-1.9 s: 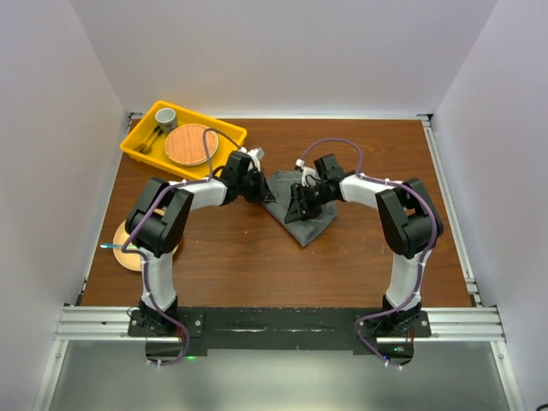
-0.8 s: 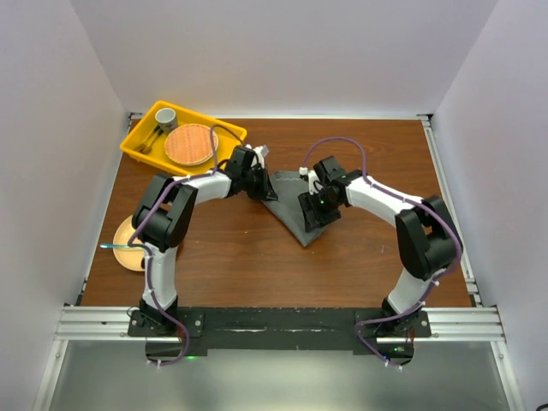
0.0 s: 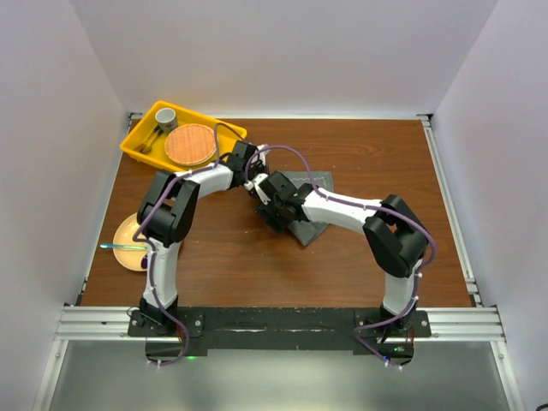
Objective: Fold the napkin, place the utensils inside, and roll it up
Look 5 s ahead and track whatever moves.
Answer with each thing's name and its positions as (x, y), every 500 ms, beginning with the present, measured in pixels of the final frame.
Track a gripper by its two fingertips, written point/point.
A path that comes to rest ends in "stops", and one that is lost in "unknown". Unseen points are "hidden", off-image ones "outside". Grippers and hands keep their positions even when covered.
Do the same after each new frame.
robot's left gripper: (277, 198)/(277, 198) (279, 198)/(279, 198) (267, 181)/(272, 180) (264, 176)/(268, 175) (278, 191)/(280, 190) (282, 190)/(284, 190) (283, 189)/(285, 189) (283, 190)/(285, 189) (278, 178)/(284, 176) (246, 176)/(255, 172) (241, 194)/(250, 190)
robot's right gripper: (276, 225)/(288, 212) (287, 215)/(290, 212) (287, 213)/(288, 213) (283, 216)/(283, 216) (289, 218)/(289, 218) (294, 217)/(295, 218) (304, 213)/(316, 213) (322, 230)/(329, 229) (315, 222)/(336, 216) (287, 218)/(303, 206) (286, 222)/(300, 208)

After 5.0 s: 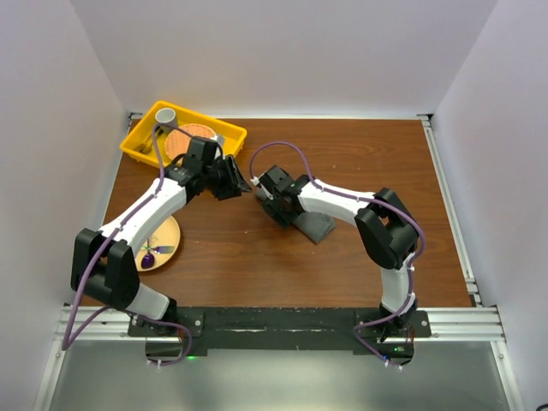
robot's left gripper: (241, 194)/(250, 190) (243, 195)/(251, 191) (253, 194)/(260, 190) (276, 189)/(282, 186) (289, 183)/(294, 180) (289, 184)/(294, 181) (289, 184)/(293, 181) (289, 184)/(293, 181) (289, 183)/(293, 180) (288, 178)/(293, 174) (273, 147)/(279, 143)
robot's right gripper: (286, 222)/(300, 208) (295, 215)/(300, 210) (287, 215)/(291, 214) (291, 213)/(293, 214) (300, 212)/(303, 214) (307, 200)/(326, 203) (326, 224)/(346, 220) (316, 207)/(340, 197) (294, 211)/(311, 194) (298, 211)/(306, 203) (296, 210)/(299, 209)

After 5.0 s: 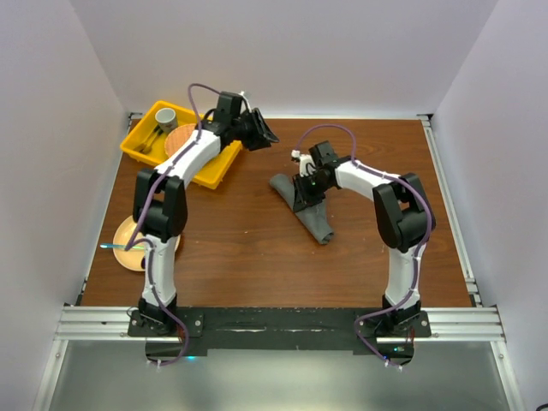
grey cloth napkin: (304, 209) (307, 211) (312, 213) (318, 211) (319, 211) (319, 211) (319, 211) (319, 211) (320, 211) (321, 209) (305, 213)
robot's left gripper: (272, 145)/(278, 141) (289, 168)/(295, 165) (299, 179)/(304, 176) (297, 179)/(302, 176) (298, 177)/(303, 174) (295, 164)/(301, 162) (271, 173)/(276, 171) (261, 187)/(267, 185) (262, 187)/(267, 184) stops
robot's right gripper: (295, 211)/(298, 210) (300, 211)/(301, 213) (305, 211)/(309, 214) (319, 198)/(334, 200) (333, 230)/(359, 231) (341, 219)/(369, 218) (312, 211)/(333, 197) (305, 216)/(320, 198) (311, 215)/(325, 197) (316, 209)/(323, 201) (300, 209)/(304, 208)

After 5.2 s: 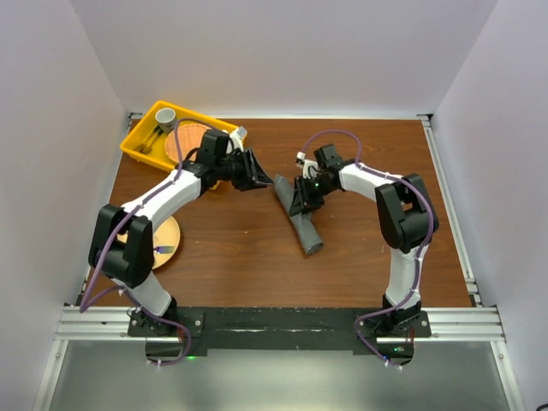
grey cloth napkin: (298, 215) (303, 215) (310, 214) (316, 213) (318, 213) (319, 213) (319, 213) (320, 213) (320, 213) (308, 215) (292, 217)
robot's left gripper: (267, 185)/(272, 183) (290, 186)/(294, 183) (299, 178)/(302, 175) (298, 183)/(302, 181) (309, 182)/(312, 180) (302, 168)/(309, 165) (256, 178)/(264, 175) (247, 190)/(255, 187) (249, 190)/(257, 187) (252, 187)/(259, 184) (271, 187)/(277, 184)
robot's right gripper: (291, 214)/(295, 214) (300, 210)/(303, 213) (303, 208)/(313, 213) (318, 210)/(334, 211) (327, 236)/(339, 236) (322, 218)/(346, 214) (300, 210)/(321, 202) (307, 214)/(327, 206) (315, 213)/(323, 209) (303, 212)/(307, 211) (286, 215)/(289, 216)

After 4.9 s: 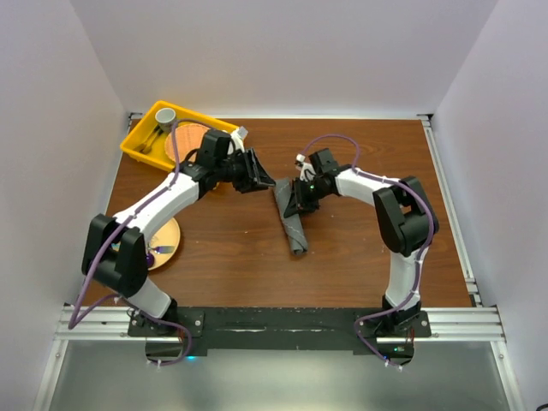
grey cloth napkin: (290, 217) (300, 217) (306, 218) stops
robot's left gripper: (268, 187)/(274, 184) (288, 186)/(293, 182) (296, 187)/(301, 184) (298, 187)/(302, 184) (301, 186)/(306, 183) (305, 173)/(310, 170) (308, 184)/(312, 182) (297, 189)/(302, 187) (255, 164)/(262, 162) (246, 197)/(254, 195) (247, 194)/(254, 192)
robot's right gripper: (285, 216)/(288, 216) (298, 215)/(300, 216) (301, 214)/(307, 216) (313, 212)/(326, 212) (319, 233)/(334, 230) (318, 226)/(333, 223) (311, 224)/(320, 224) (309, 223)/(323, 223) (300, 206)/(321, 203) (297, 215)/(318, 206) (296, 217)/(313, 208)

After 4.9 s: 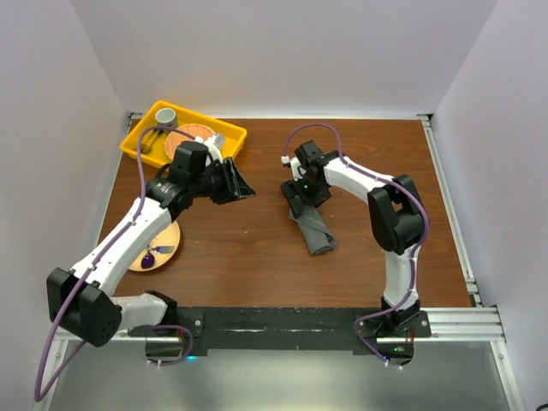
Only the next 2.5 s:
grey cloth napkin: (308, 218) (298, 226) (273, 258) (260, 276) stops
robot's left gripper: (247, 196)/(254, 193) (247, 191)/(254, 189) (246, 184)/(253, 182) (242, 184)/(249, 181) (241, 180)/(248, 177) (201, 161)/(213, 156)
robot's right gripper: (296, 216)/(314, 206) (294, 219)/(306, 210) (261, 258)/(267, 248) (249, 287)/(255, 269) (250, 284)/(258, 262) (269, 239)/(297, 222)

